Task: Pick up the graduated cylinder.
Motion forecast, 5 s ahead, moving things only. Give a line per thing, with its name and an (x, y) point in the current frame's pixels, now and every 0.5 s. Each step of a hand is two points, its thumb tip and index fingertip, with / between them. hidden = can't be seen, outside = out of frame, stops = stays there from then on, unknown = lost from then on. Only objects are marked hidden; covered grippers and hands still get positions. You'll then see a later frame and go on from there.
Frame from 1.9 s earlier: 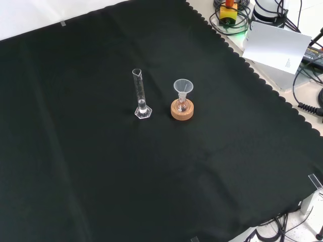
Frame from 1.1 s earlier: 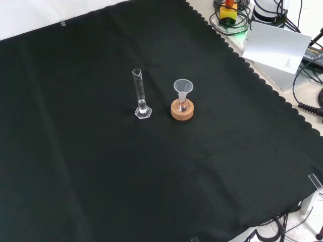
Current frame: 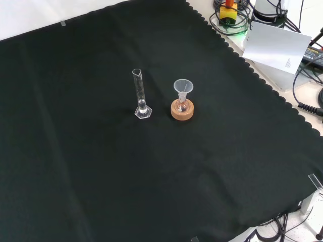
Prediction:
white and black robot hand: outside (138, 22)/(106, 18) (141, 38)/(107, 35) (149, 50)/(115, 48) (147, 57)/(113, 56) (151, 64)/(117, 64) (153, 70)/(120, 71) (152, 76)/(119, 77) (150, 82)/(118, 84) (151, 85)/(120, 87) (152, 88)/(122, 90)

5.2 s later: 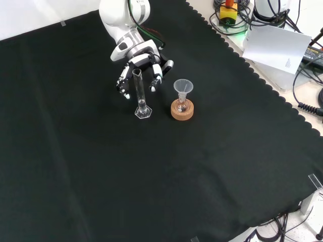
clear glass graduated cylinder: (141, 95) (141, 95) (141, 95) (141, 95) (141, 95) (141, 95) (141, 95) (140, 95) (141, 95) (140, 91) (138, 85)
white and black robot hand: (153, 90)/(124, 92) (152, 92)/(126, 95) (152, 95)/(127, 97) (152, 95)/(127, 97) (152, 95)/(127, 96) (151, 95)/(128, 96) (149, 97)/(130, 98) (148, 95)/(128, 96) (148, 96)/(130, 96) (147, 93)/(134, 93) (146, 88)/(133, 89)

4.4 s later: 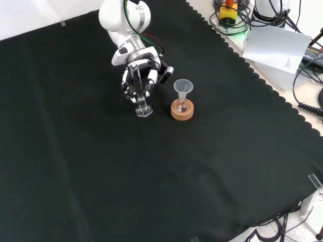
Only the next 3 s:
clear glass graduated cylinder: (140, 92) (139, 86) (138, 80) (137, 72) (142, 62) (149, 57) (156, 53)
white and black robot hand: (147, 94)/(134, 94) (146, 89)/(133, 89) (145, 84)/(132, 85) (145, 78)/(132, 79) (150, 68)/(136, 68) (157, 63)/(144, 63) (165, 59)/(152, 60)

